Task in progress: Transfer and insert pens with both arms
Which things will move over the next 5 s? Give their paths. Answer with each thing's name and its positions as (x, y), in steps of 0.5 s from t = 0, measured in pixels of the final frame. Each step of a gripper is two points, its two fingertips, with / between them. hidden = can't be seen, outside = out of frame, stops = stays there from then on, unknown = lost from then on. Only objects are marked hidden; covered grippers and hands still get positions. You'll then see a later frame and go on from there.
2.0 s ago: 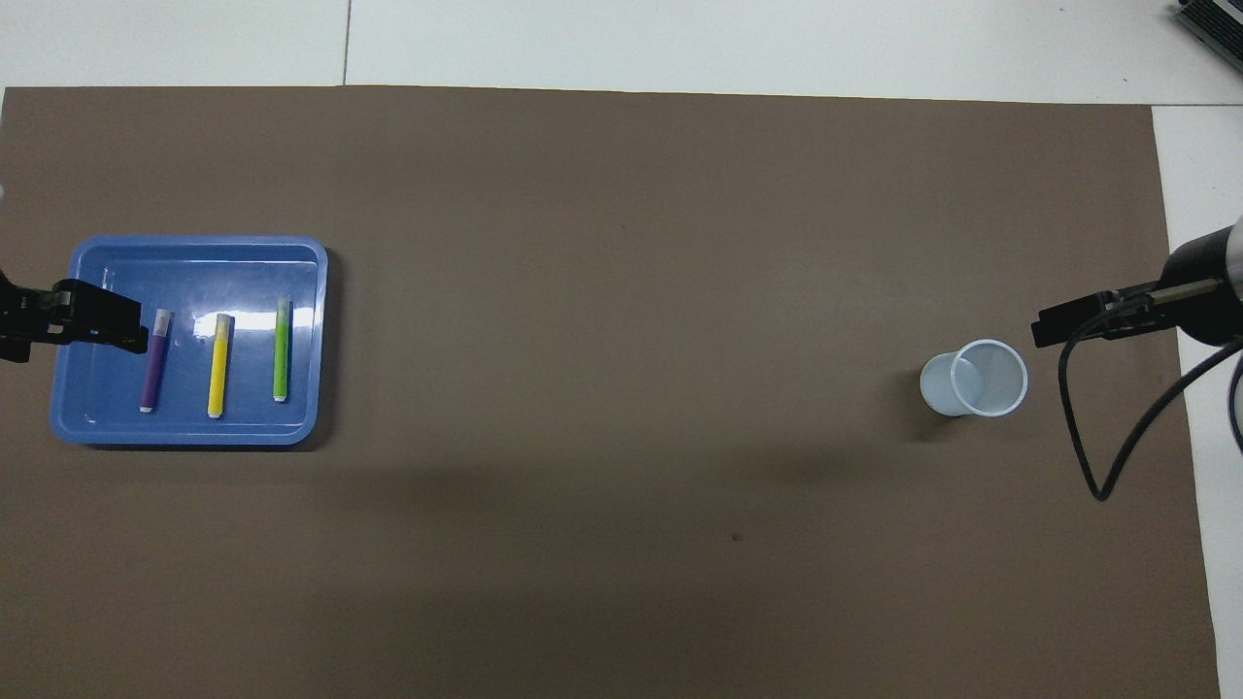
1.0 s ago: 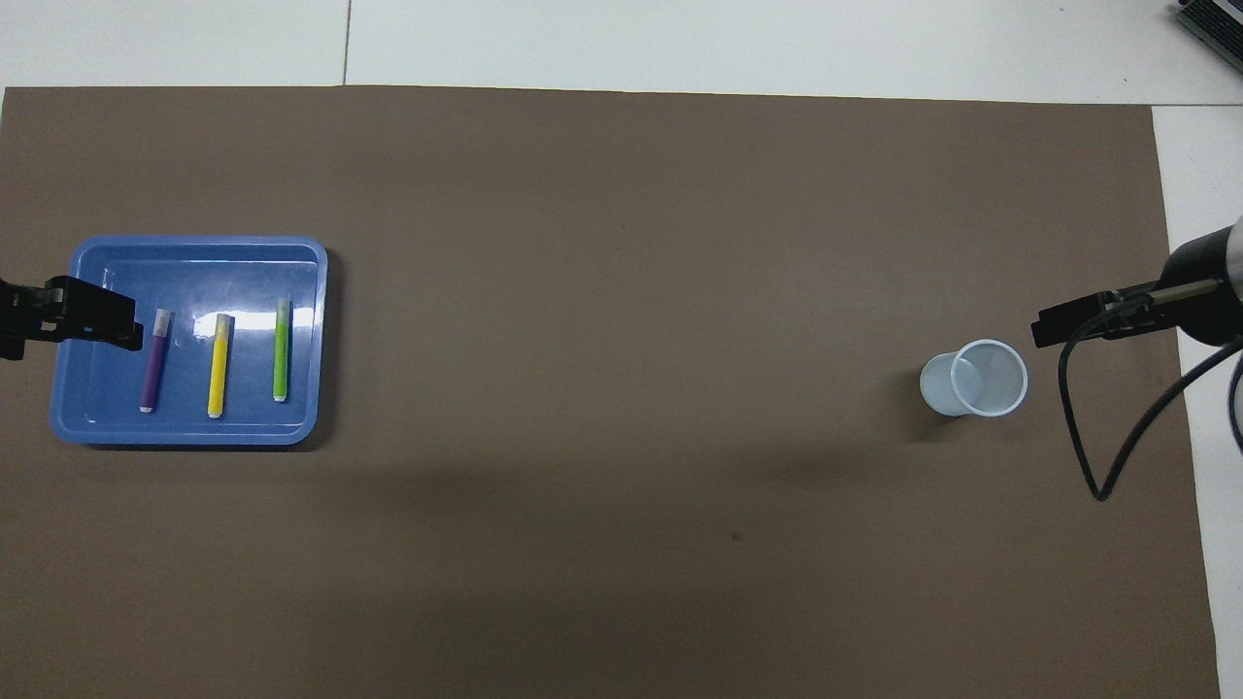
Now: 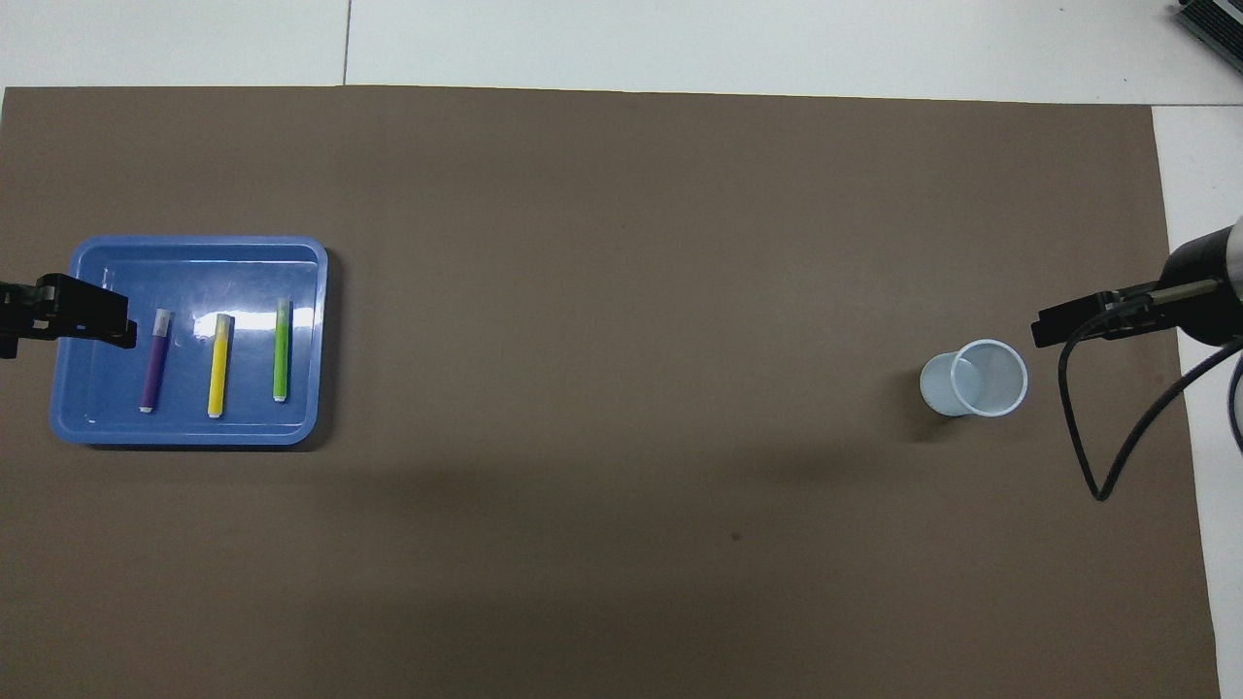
robot's left gripper: (123, 334)/(10, 345) (107, 320)/outside (134, 321)/(29, 334) (188, 326)/(94, 337) (231, 331)/(147, 341) (276, 329)/(202, 338) (297, 332)/(227, 341) (301, 347)/(246, 354) (305, 346)/(246, 353) (297, 345)/(263, 349) (289, 346)/(277, 347)
robot's right gripper: (1138, 319)/(1042, 333) (1138, 319)/(1042, 333) (1138, 319)/(1042, 333) (1138, 319)/(1042, 333) (1138, 319)/(1042, 333) (1138, 319)/(1042, 333) (1138, 319)/(1042, 333) (1138, 319)/(1042, 333) (1140, 344)/(1044, 358) (1040, 341)/(951, 363) (905, 370)/(824, 393)

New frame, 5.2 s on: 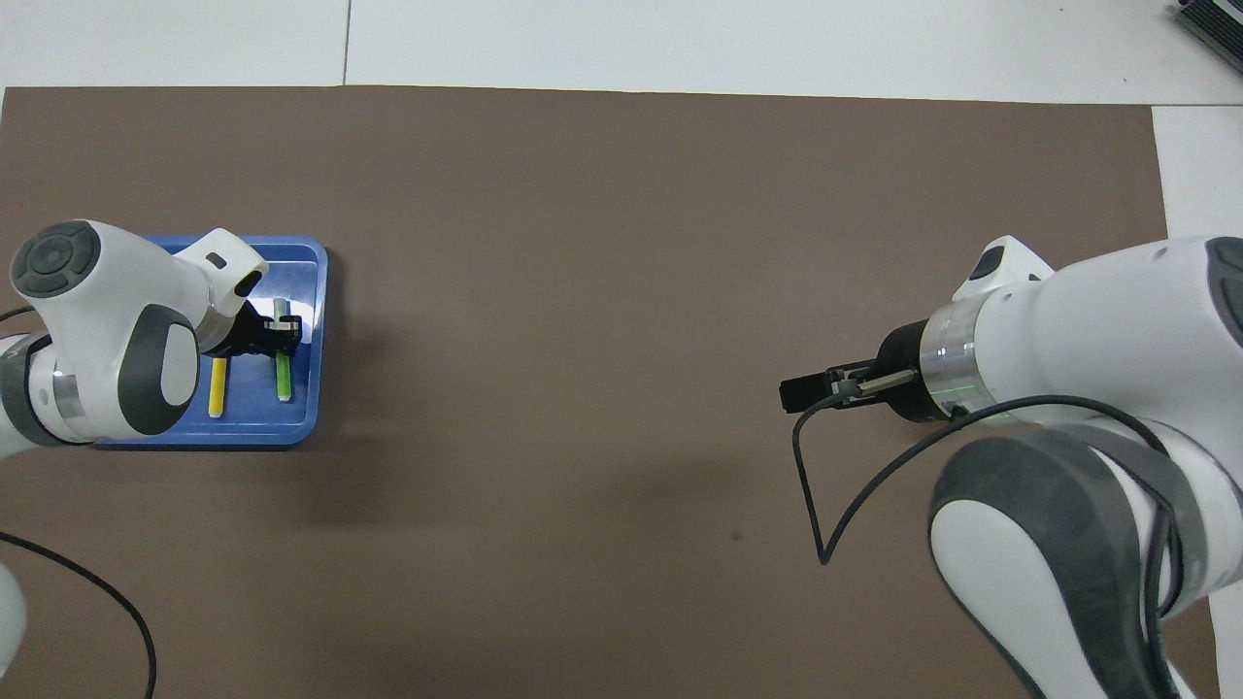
green pen: (284, 349) (262, 338) (240, 333) (237, 338) (272, 332) (323, 350) (344, 365) (366, 372) (374, 369) stops
robot's left gripper: (289, 346)/(277, 347) (270, 333)/(258, 335) (237, 327)/(224, 332) (239, 322)/(229, 334) (278, 320)/(272, 335) (335, 344)/(332, 361) (353, 363)/(350, 380) (377, 360)/(374, 377) stops
robot's right gripper: (867, 381)/(788, 396) (816, 372)/(738, 377) (714, 369)/(642, 366) (625, 393)/(556, 361) (579, 407)/(519, 358) (556, 414)/(498, 360) (505, 426)/(451, 366) (469, 427)/(414, 363) (433, 445)/(373, 385) (415, 421)/(374, 378) (410, 396)/(379, 362)

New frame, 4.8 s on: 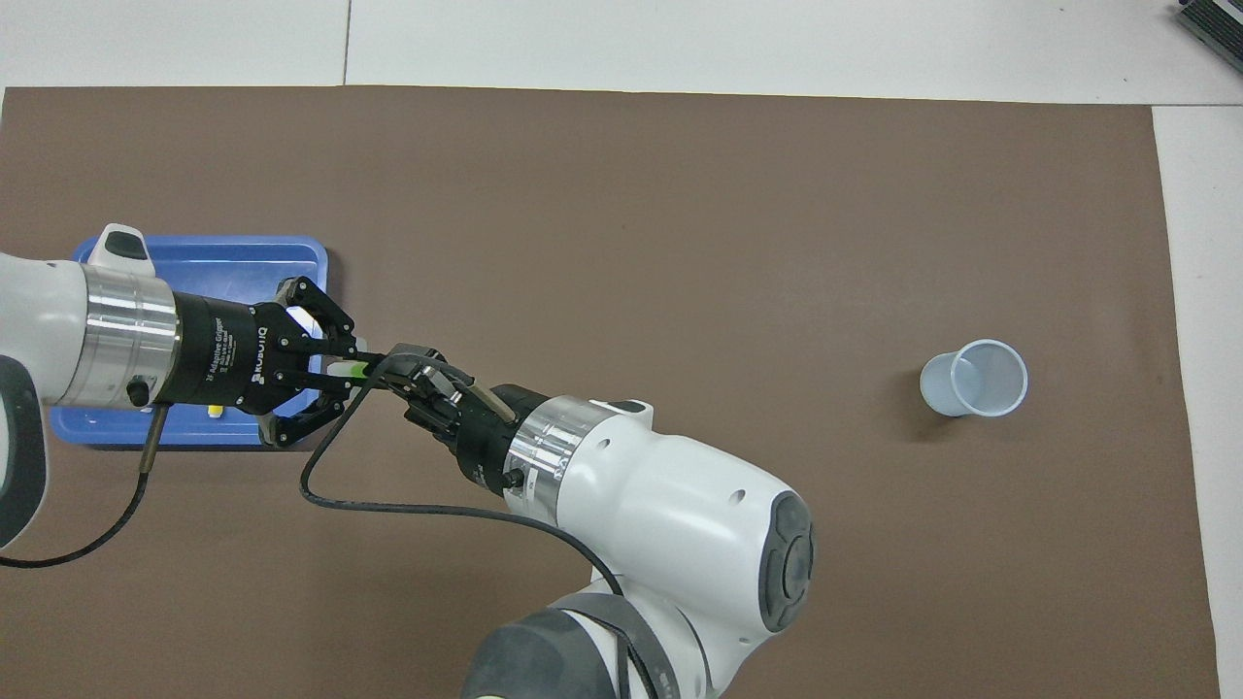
green pen: (377, 373) (377, 373) (375, 373) (375, 373) (374, 374) (378, 375) (461, 385) (589, 414) (883, 414) hidden hidden
robot's left gripper: (384, 361)/(383, 379) (384, 361)/(383, 379) (383, 362)/(381, 379) (382, 362)/(381, 379) (382, 361)/(380, 379) (382, 354)/(379, 387) (369, 324)/(360, 415) (318, 366)/(277, 439) (225, 386)/(159, 433) (199, 371)/(132, 425) (190, 372)/(121, 423)
robot's right gripper: (410, 405)/(373, 365) (421, 383)/(391, 347) (419, 384)/(390, 350) (408, 377)/(395, 362) (408, 376)/(396, 362) (414, 377)/(401, 365) (441, 383)/(426, 374) (605, 401)/(588, 401) (900, 391)/(884, 400) (983, 351)/(973, 365) (1013, 330)/(1005, 345)

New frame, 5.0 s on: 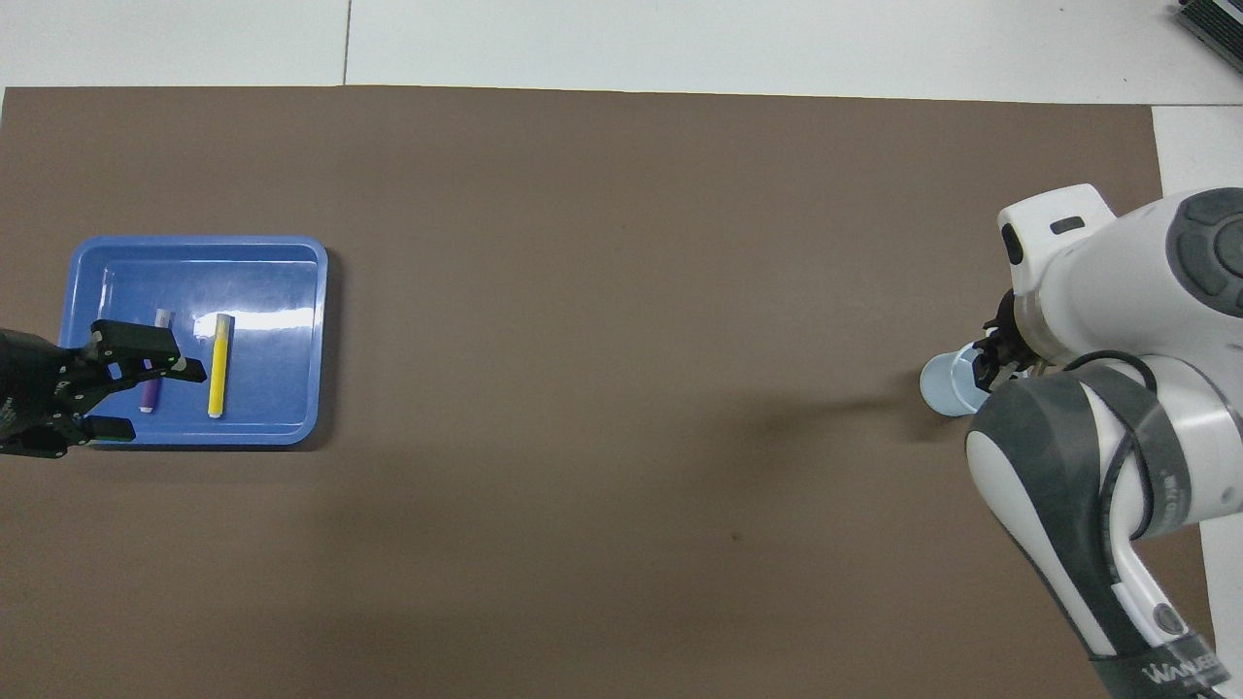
yellow pen: (220, 365) (220, 365) (220, 365) (220, 365) (220, 365) (220, 365) (211, 366) (207, 367) (205, 361) (203, 340) (223, 318)
robot's left gripper: (188, 373)/(117, 422) (185, 358)/(107, 373) (213, 335)/(146, 342) (224, 328)/(161, 331) (233, 329)/(175, 330) (237, 337)/(190, 338) (216, 341)/(202, 342) (216, 343)/(205, 343) (208, 335)/(196, 337) (196, 311)/(183, 317) (218, 290)/(209, 303)
robot's right gripper: (1017, 330)/(1008, 346) (1004, 362)/(994, 375) (1022, 367)/(1000, 391) (1031, 337)/(975, 392) (944, 360)/(880, 388) (822, 383)/(750, 375) (715, 402)/(645, 366) (680, 404)/(617, 355) stops

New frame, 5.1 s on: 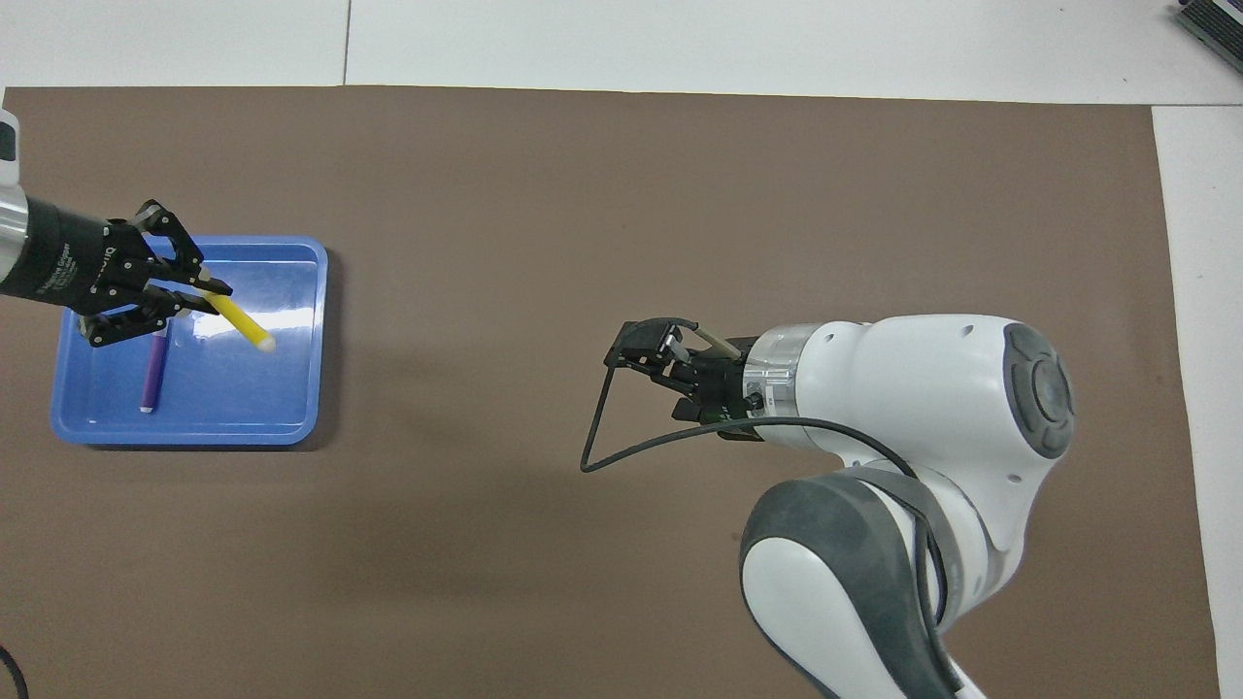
yellow pen: (229, 313) (252, 314) (319, 345) (399, 357) (397, 371) (400, 377) (400, 378) (398, 376) (396, 374) (398, 369) (472, 383)
robot's left gripper: (223, 288)/(215, 303) (244, 301)/(240, 319) (331, 334)/(329, 353) (378, 343)/(377, 361) (375, 360)/(374, 378) (382, 365)/(382, 383) (381, 365)/(380, 384) (377, 362)/(376, 381) (377, 362)/(376, 381) (371, 335)/(369, 407) (305, 303)/(302, 406)
robot's right gripper: (674, 407)/(611, 358) (661, 406)/(601, 353) (559, 407)/(494, 350) (471, 440)/(399, 385) (452, 386)/(394, 332) (424, 381)/(381, 344) (420, 373)/(391, 348) (415, 366)/(402, 355) (415, 366)/(402, 355) (418, 360)/(404, 350) (474, 372)/(460, 365)

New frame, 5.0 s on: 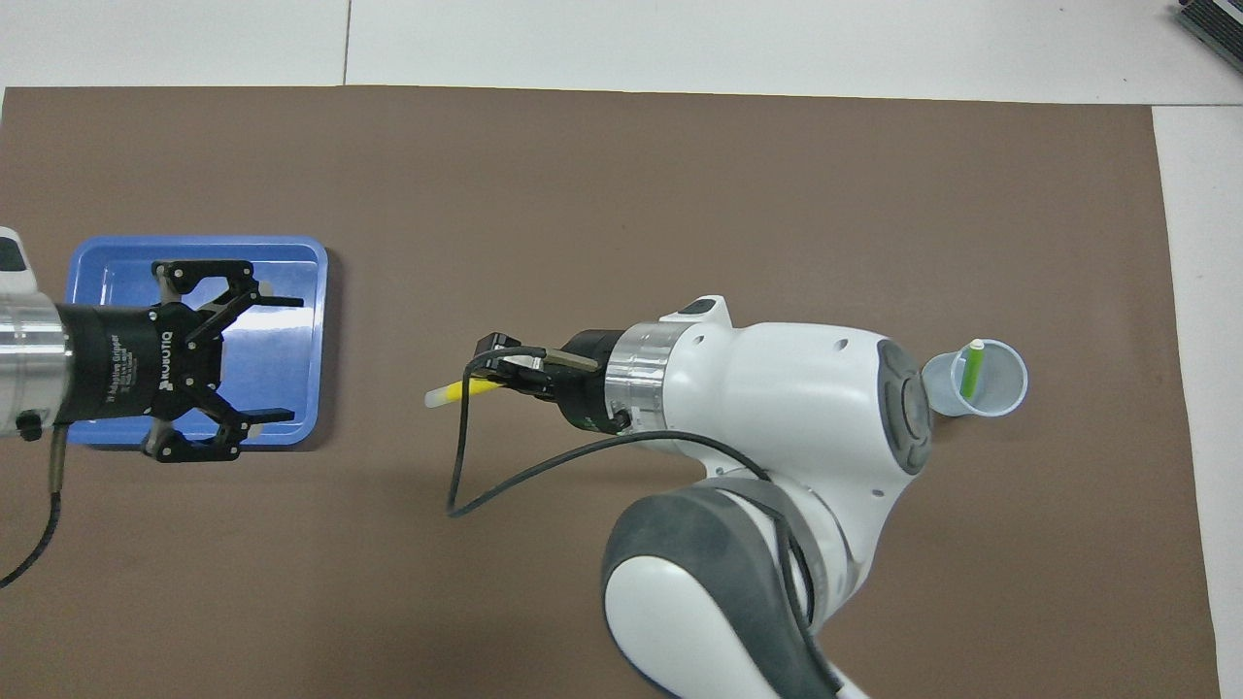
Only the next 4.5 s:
yellow pen: (478, 384) (639, 414) (831, 417) hidden hidden hidden (969, 382) stops
robot's left gripper: (298, 303)/(294, 406) (203, 362)/(152, 438) (121, 397)/(41, 432) (134, 365)/(54, 383) (144, 345)/(76, 353) (152, 331)/(85, 330) (170, 329)/(107, 328) (172, 330)/(125, 329) (158, 330)/(146, 330) (160, 328)/(148, 329)
robot's right gripper: (483, 372)/(468, 366) (641, 398)/(626, 398) (867, 393)/(854, 398) (970, 363)/(959, 375) (992, 337)/(983, 350) (988, 350)/(980, 362) (990, 364)/(976, 382) (1009, 327)/(963, 387) (944, 336)/(887, 383) (907, 351)/(843, 382)

